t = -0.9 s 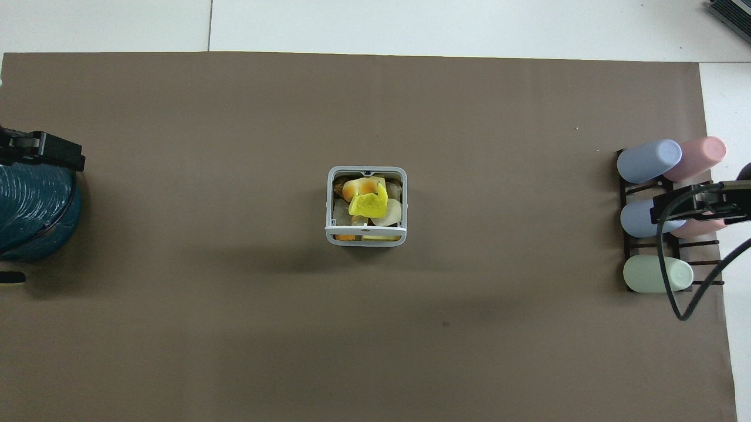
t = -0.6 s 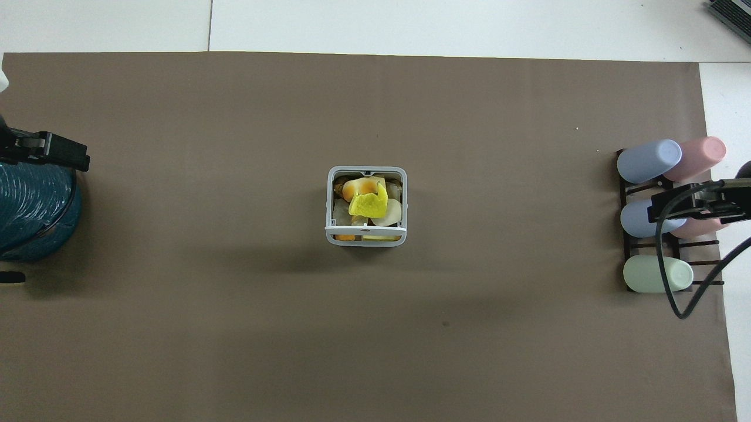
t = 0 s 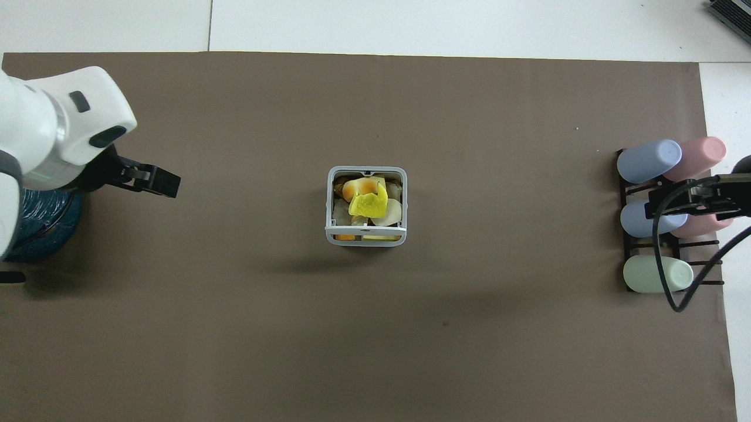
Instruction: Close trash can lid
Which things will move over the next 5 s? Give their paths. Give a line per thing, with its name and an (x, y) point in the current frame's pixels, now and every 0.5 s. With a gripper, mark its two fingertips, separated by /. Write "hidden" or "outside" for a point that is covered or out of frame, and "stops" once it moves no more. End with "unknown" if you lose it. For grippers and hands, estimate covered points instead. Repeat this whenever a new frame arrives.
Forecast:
white trash can lid: (366, 232) (366, 232) (366, 232) (366, 228) (366, 214) (366, 206) stops
robot's left gripper: (163, 186)/(100, 173) (279, 229)/(242, 222) (330, 250)/(314, 248) (367, 242)/(356, 242) (375, 205)/(365, 206) (377, 189)/(369, 190) (379, 186)/(372, 186) (380, 185)/(373, 185) (344, 166)/(336, 168) (269, 162)/(261, 163) (167, 161)/(158, 161)

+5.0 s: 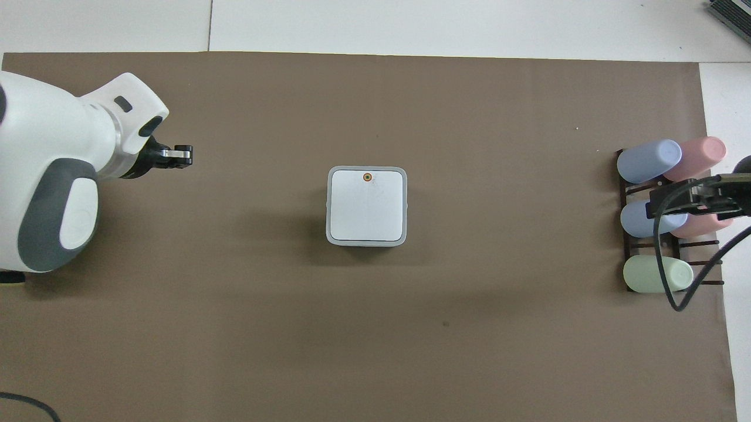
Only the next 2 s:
robot's left gripper: (176, 160)/(166, 160) (123, 174)/(100, 174) (90, 187)/(41, 189) (83, 186)/(17, 190) (89, 186)/(22, 189)

